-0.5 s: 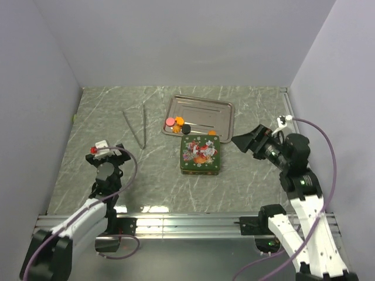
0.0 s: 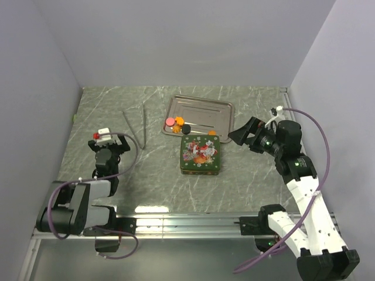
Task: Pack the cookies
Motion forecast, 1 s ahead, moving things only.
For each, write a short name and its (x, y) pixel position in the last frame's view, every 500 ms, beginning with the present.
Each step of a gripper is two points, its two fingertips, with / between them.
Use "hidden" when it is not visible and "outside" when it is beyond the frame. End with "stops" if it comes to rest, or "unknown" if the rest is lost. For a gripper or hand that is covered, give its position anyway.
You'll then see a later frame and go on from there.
robot's right gripper: (230, 134)/(243, 140) (240, 141)/(257, 146) (254, 146)/(271, 151)

